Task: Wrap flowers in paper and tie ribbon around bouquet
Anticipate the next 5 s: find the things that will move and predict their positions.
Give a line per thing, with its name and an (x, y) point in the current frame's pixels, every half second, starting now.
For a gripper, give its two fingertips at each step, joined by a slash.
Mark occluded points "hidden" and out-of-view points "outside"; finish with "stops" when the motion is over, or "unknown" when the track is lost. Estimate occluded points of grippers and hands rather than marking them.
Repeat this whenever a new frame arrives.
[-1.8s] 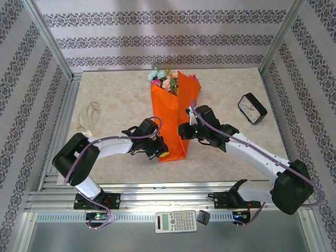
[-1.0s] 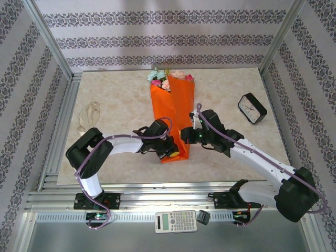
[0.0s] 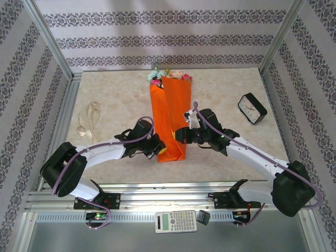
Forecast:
orange wrapping paper: (171, 115) (168, 115) (166, 117) (165, 121) (164, 123) (162, 125) (161, 125) (159, 126) stops
bunch of artificial flowers: (170, 89) (167, 88) (167, 88) (167, 91) (167, 93) stops
robot's left gripper: (166, 148)/(166, 148) (164, 155)/(164, 155) (162, 150)/(162, 150) (146, 143)/(148, 140) (151, 148)/(155, 144) (151, 151)/(157, 146) (152, 152)/(158, 144) (153, 151)/(155, 147) (152, 151)/(152, 151) stops
robot's right gripper: (173, 136)/(174, 136) (167, 143)/(167, 143) (161, 148)/(161, 148) (159, 152)/(159, 152) (157, 155)/(157, 155) (154, 158)/(154, 158) (153, 158)/(153, 158) (149, 159)/(149, 159) (148, 160)/(151, 160) (162, 143)/(168, 144) (175, 151)/(180, 153)

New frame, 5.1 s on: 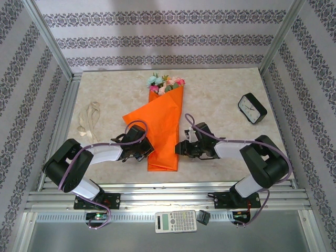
bunch of artificial flowers: (165, 94) (163, 94) (163, 94) (163, 94) (163, 94) (162, 94) (162, 94) (162, 94) (161, 94) (160, 94) (158, 94)
robot's right gripper: (174, 152)/(179, 153) (173, 149)/(173, 149) (170, 142)/(174, 144) (169, 139)/(173, 141) (170, 135)/(173, 137) (168, 129)/(172, 132) (171, 125)/(172, 126) (172, 119)/(172, 120) (174, 108)/(175, 110) (174, 100)/(176, 102) (174, 97)/(176, 99)

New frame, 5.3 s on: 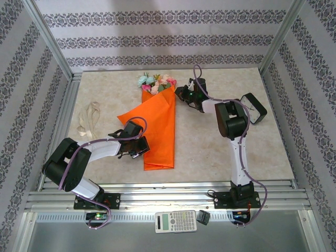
orange wrapping paper: (153, 125) (153, 125) (153, 125) (153, 127) (157, 121) (159, 117) (160, 115) (161, 115) (162, 116) (164, 116) (165, 116)
bunch of artificial flowers: (157, 94) (157, 94) (157, 94) (159, 94) (164, 89) (164, 87) (165, 85) (165, 85) (167, 86) (169, 86) (169, 86)
robot's left gripper: (147, 151)/(147, 151) (147, 152)/(147, 152) (146, 152)/(147, 152) (139, 153)/(143, 151) (140, 150)/(144, 147) (150, 141)/(152, 139) (154, 144)/(154, 143) stops
robot's right gripper: (175, 91)/(175, 91) (177, 93)/(181, 97) (169, 123)/(173, 125) (169, 128)/(169, 128) (173, 120)/(173, 120) (174, 115)/(175, 115) (173, 119)/(176, 122) (172, 134)/(173, 135) (171, 141)/(173, 143) (172, 149)/(173, 150) (171, 153)/(172, 154)

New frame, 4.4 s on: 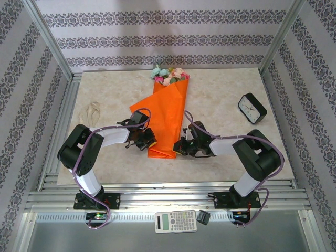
cream ribbon: (89, 120) (89, 120) (89, 120) (89, 120) (90, 121) (96, 122) (122, 120) (144, 120) (155, 121) stops
robot's left gripper: (154, 144)/(155, 143) (154, 144)/(155, 143) (155, 144)/(159, 141) (114, 112)/(122, 105) (84, 125)/(94, 120) (90, 128)/(90, 128) (121, 110)/(121, 110) (180, 108)/(185, 105) (140, 116)/(147, 109) (138, 134)/(142, 126) (141, 134)/(143, 127)
robot's right gripper: (173, 150)/(173, 150) (170, 153)/(173, 155) (175, 152)/(176, 152) (180, 137)/(186, 139) (173, 131)/(178, 133) (172, 131)/(176, 133) (173, 129)/(178, 131) (193, 121)/(197, 123) (187, 125)/(193, 128) (171, 114)/(176, 120) (188, 114)/(191, 121)

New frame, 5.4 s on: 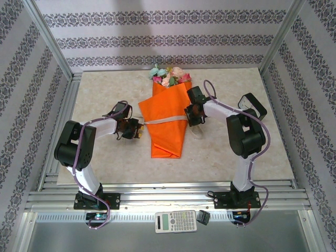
cream ribbon: (158, 122) (160, 122) (164, 123) (167, 124) (169, 125) (169, 126) (167, 136) (164, 145) (162, 152) (161, 157) (160, 157)
robot's left gripper: (141, 134)/(142, 130) (140, 133)/(140, 133) (132, 137)/(133, 134) (112, 139)/(113, 136) (136, 133)/(139, 128) (141, 133)/(145, 126) (147, 138)/(150, 129) (143, 137)/(144, 135) (139, 151)/(139, 151) (140, 157)/(140, 157) (140, 158)/(141, 156)
robot's right gripper: (188, 115)/(190, 123) (195, 125)/(195, 126) (211, 141)/(211, 141) (217, 133)/(221, 139) (193, 124)/(195, 133) (189, 125)/(189, 126) (184, 137)/(185, 137) (196, 148)/(196, 148) (198, 161)/(198, 161) (198, 162)/(198, 162) (191, 149)/(199, 153)

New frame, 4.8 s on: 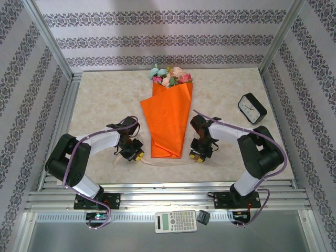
cream ribbon: (160, 157) (160, 157) (160, 157) (160, 157) (160, 156) (160, 152) (160, 149) (161, 146) (162, 144) (164, 139) (169, 128)
robot's left gripper: (140, 158)/(141, 156) (140, 157)/(141, 157) (140, 157)/(141, 157) (140, 157)/(141, 157) (140, 155)/(140, 155) (141, 137)/(141, 137) (139, 132)/(139, 132) (142, 121)/(142, 121) (138, 127)/(138, 126) (137, 128)/(137, 128) (137, 121)/(137, 121)
robot's right gripper: (194, 158)/(198, 160) (182, 144)/(189, 149) (177, 149)/(182, 153) (176, 150)/(176, 150) (175, 143)/(175, 143) (175, 140)/(175, 140) (176, 138)/(176, 138) (174, 147)/(178, 151) (196, 126)/(202, 133) (193, 134)/(196, 138) (200, 116)/(200, 116)

